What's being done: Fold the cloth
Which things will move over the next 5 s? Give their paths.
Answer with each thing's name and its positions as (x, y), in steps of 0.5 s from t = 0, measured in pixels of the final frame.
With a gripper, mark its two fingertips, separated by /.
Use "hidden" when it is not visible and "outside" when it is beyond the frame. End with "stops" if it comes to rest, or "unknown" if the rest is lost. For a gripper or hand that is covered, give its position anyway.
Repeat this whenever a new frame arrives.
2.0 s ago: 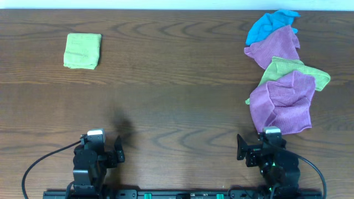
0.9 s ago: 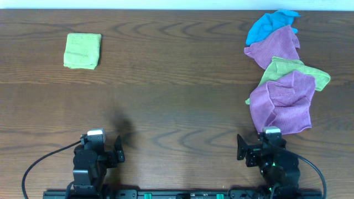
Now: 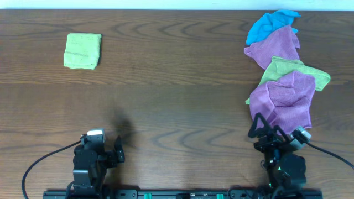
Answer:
purple cloth with white tag: (282, 104) (282, 104) (282, 104) (282, 104) (281, 104) (281, 104) (280, 102) (265, 86) (213, 106) (167, 116) (133, 98)
robot's right gripper: (259, 114)/(275, 125) (260, 107)/(279, 123) (269, 105)/(293, 120) (296, 106)/(312, 129) (301, 116)/(312, 137) (302, 124)/(304, 127) (295, 114)/(295, 114) (269, 82)/(269, 82) (209, 100)/(209, 100) (152, 81)/(152, 81) (167, 71)/(167, 71)

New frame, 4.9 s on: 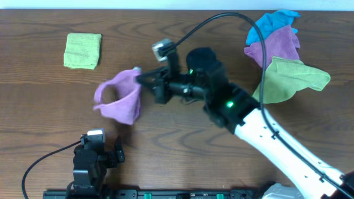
purple cloth with white tag: (121, 98) (182, 100) (182, 100) (182, 100) (182, 100) (182, 100) (182, 101) (183, 101) stops
robot's right gripper: (141, 77)/(141, 77) (212, 58)/(239, 64) (189, 90)/(207, 84) (175, 114)/(186, 107) (170, 110)/(180, 101) (170, 109)/(178, 102) (177, 109)/(177, 109) (188, 114)/(188, 114) (175, 133)/(199, 123) (164, 105)/(180, 99) (165, 96)/(179, 90)

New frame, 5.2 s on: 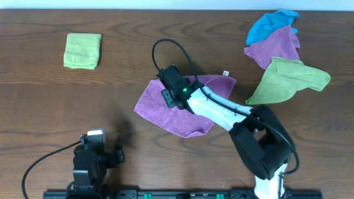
robot's left gripper: (92, 139)/(119, 138) (92, 139)/(119, 138) (92, 139)/(119, 138) (92, 139)/(119, 138) (95, 136)/(121, 135) (120, 131)/(139, 131) (126, 112)/(143, 115) (161, 94)/(179, 98) (168, 98)/(187, 97) (171, 89)/(190, 87) (170, 91)/(189, 89)
robot's right gripper: (169, 95)/(183, 88) (171, 90)/(188, 81) (166, 60)/(190, 55) (165, 71)/(193, 59) (190, 128)/(219, 109) (193, 170)/(218, 144) (207, 156)/(235, 138) (235, 143)/(269, 137) (234, 135)/(272, 131) (227, 116)/(262, 115) (221, 111)/(253, 107)

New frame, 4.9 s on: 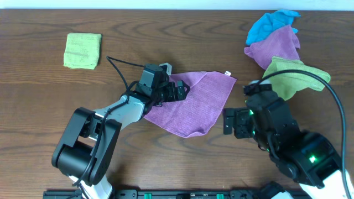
robot's left gripper: (171, 90)/(190, 88) (176, 87)/(195, 86) (173, 76)/(192, 72) (148, 56)/(163, 47) (151, 79)/(164, 77) (152, 98)/(152, 98) (146, 105)/(147, 105) (147, 110)/(147, 109) (156, 123)/(157, 123) (154, 125)/(154, 125) (141, 126)/(155, 121)
robot's right gripper: (223, 111)/(256, 108) (219, 111)/(251, 107) (219, 111)/(251, 107) (219, 111)/(251, 107) (236, 109)/(244, 110) (221, 90)/(221, 90) (219, 92)/(219, 92) (217, 92)/(217, 92) (213, 80)/(213, 80) (223, 79)/(223, 79) (220, 119)/(231, 119)

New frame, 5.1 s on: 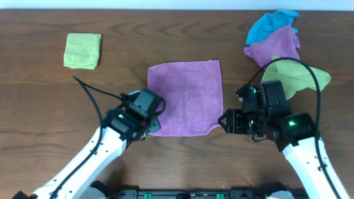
purple cloth with white tag: (185, 99) (185, 99) (185, 99) (185, 99) (185, 99) (185, 100) (181, 99) (180, 86) (178, 79) (178, 75) (178, 73)
robot's left gripper: (139, 126)/(154, 121) (134, 136)/(150, 128) (140, 133)/(156, 126) (151, 127)/(162, 121) (155, 132)/(161, 128) (157, 133)/(157, 133) (153, 130)/(153, 130) (147, 88)/(147, 88) (149, 77)/(150, 77) (149, 57)/(149, 57) (149, 64)/(149, 64)
robot's right gripper: (219, 121)/(230, 122) (215, 129)/(225, 133) (213, 128)/(223, 132) (216, 125)/(226, 129) (217, 125)/(225, 128) (221, 124)/(221, 124) (217, 114)/(217, 114) (215, 90)/(215, 90) (217, 72)/(217, 72) (219, 59)/(219, 59) (218, 68)/(218, 68)

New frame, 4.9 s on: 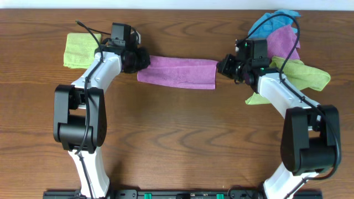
purple cloth with white tag: (178, 72) (178, 74) (178, 74) (178, 74) (178, 74) (177, 74) (176, 77) (175, 85) (175, 92) (174, 95) (174, 95)
robot's left gripper: (149, 62)/(149, 62) (140, 66)/(152, 62) (142, 60)/(145, 59) (147, 58)/(147, 58) (146, 58)/(147, 58) (146, 65)/(147, 65) (144, 79)/(145, 79) (143, 88)/(143, 88) (142, 92)/(142, 92) (141, 98)/(142, 98) (140, 91)/(141, 91)
robot's right gripper: (218, 65)/(218, 65) (213, 70)/(220, 73) (216, 61)/(216, 61) (209, 63)/(209, 63) (209, 73)/(209, 73) (208, 73)/(208, 73) (208, 77)/(208, 77) (207, 85)/(207, 85) (209, 93)/(209, 93) (212, 86)/(212, 86) (224, 80)/(232, 82)

